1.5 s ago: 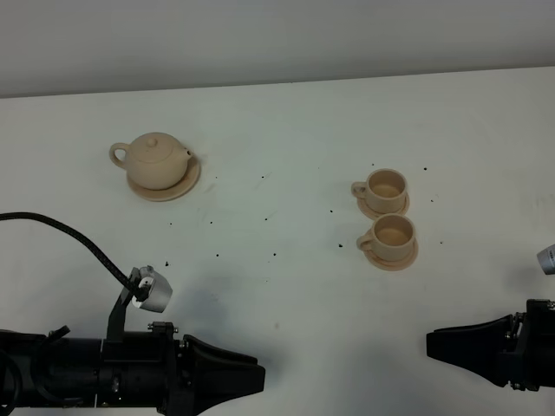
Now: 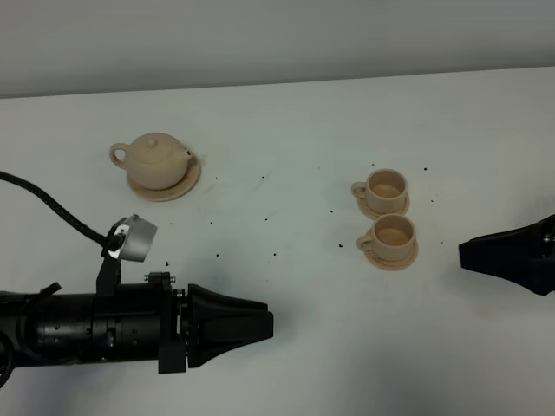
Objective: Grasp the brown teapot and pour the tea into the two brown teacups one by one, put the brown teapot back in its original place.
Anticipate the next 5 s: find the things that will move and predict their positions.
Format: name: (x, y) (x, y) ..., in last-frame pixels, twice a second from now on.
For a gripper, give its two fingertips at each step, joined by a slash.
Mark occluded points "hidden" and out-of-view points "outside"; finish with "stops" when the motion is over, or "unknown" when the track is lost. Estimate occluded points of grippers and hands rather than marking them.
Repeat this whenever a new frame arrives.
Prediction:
left gripper: (272, 325)/(267, 310) (205, 320)/(203, 296) (138, 314)/(139, 282) (104, 302)/(104, 267) (112, 280)/(106, 250) (137, 216)/(127, 195) (141, 198)/(129, 165) (139, 166)/(135, 136) (136, 165)/(140, 141) (107, 166)/(112, 143) (109, 175)/(115, 151)

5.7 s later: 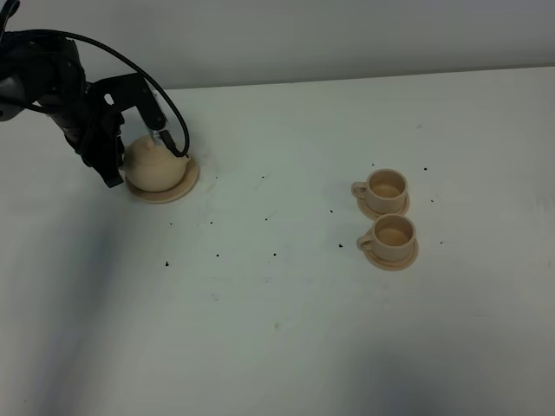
brown teapot: (153, 164) (158, 164) (157, 169) (157, 169) (157, 169) (157, 168) (158, 167) (160, 165) (163, 162) (162, 157) (161, 151)
left gripper: (115, 184)/(120, 159) (126, 183)/(130, 167) (129, 182)/(132, 167) (130, 183)/(130, 168) (130, 185)/(129, 170) (131, 185)/(129, 172) (133, 185)/(130, 172) (135, 183)/(133, 170) (137, 181)/(135, 168) (136, 175)/(134, 163) (135, 169)/(132, 158)

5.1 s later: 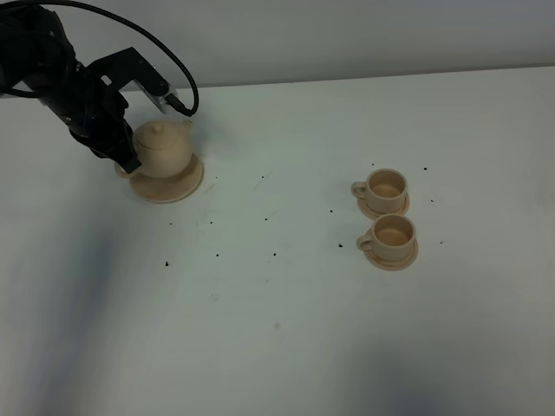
brown teapot: (160, 150) (216, 144) (286, 159) (318, 175) (326, 185) (329, 192) (332, 195) (334, 196) (337, 195) (339, 194) (342, 200)
left gripper: (134, 168)/(132, 157) (180, 170)/(187, 153) (240, 189)/(253, 165) (259, 203)/(282, 174) (262, 212)/(291, 180) (267, 220)/(297, 183) (270, 223)/(302, 184) (272, 224)/(305, 184) (274, 224)/(309, 183) (277, 223)/(312, 181) (279, 229)/(316, 187)

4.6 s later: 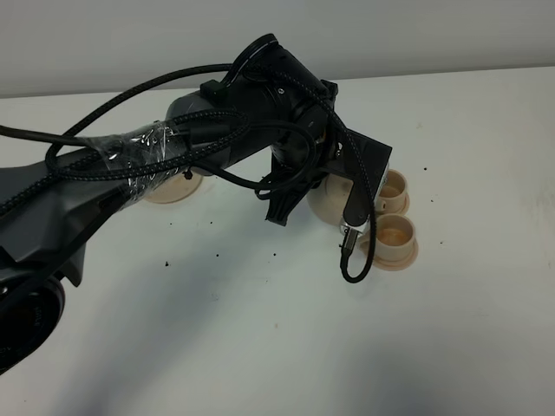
brown teapot: (340, 193) (342, 199) (339, 194) (340, 191) (340, 188) (340, 185) (343, 184) (346, 183) (346, 182) (351, 178) (354, 177)
left gripper: (277, 223)/(313, 181) (279, 229)/(316, 186) (276, 224)/(315, 180) (276, 222)/(317, 175) (274, 218)/(317, 172) (273, 214)/(319, 168) (277, 207)/(323, 165) (279, 202)/(326, 163) (279, 201)/(326, 162) (280, 203)/(332, 158) (282, 205)/(336, 156)

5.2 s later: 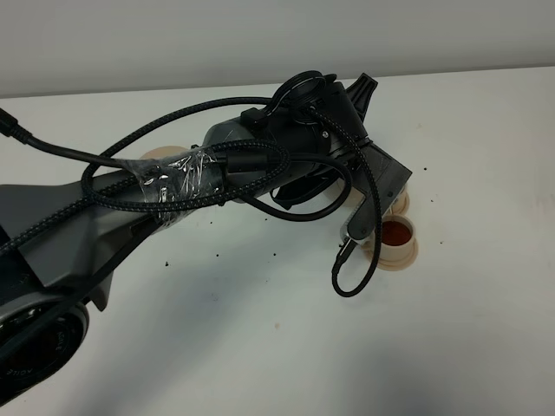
brown teapot: (356, 177) (359, 183) (353, 193) (342, 181) (324, 157) (328, 159) (329, 163) (334, 164) (337, 164) (337, 157) (343, 150)
left gripper: (283, 205)/(337, 156) (286, 214)/(338, 163) (288, 226)/(328, 176) (284, 219)/(316, 167) (269, 200)/(297, 144) (273, 201)/(299, 140) (275, 204)/(301, 142) (280, 207)/(305, 143) (283, 208)/(309, 142) (281, 203)/(310, 136) (285, 198)/(318, 127)

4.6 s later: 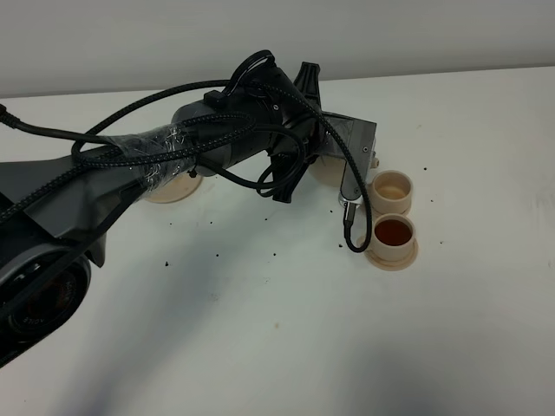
brown teapot: (338, 154) (344, 148) (347, 145) (351, 143) (356, 145) (354, 150) (358, 148) (361, 144) (363, 141) (365, 141) (369, 140)
left gripper: (282, 201)/(312, 133) (286, 197)/(320, 125) (287, 193)/(325, 121) (288, 190)/(331, 118) (289, 190)/(339, 117) (285, 192)/(341, 121) (286, 189)/(347, 118) (288, 185)/(353, 114) (290, 182)/(358, 112) (290, 181)/(361, 111) (293, 177)/(366, 110)

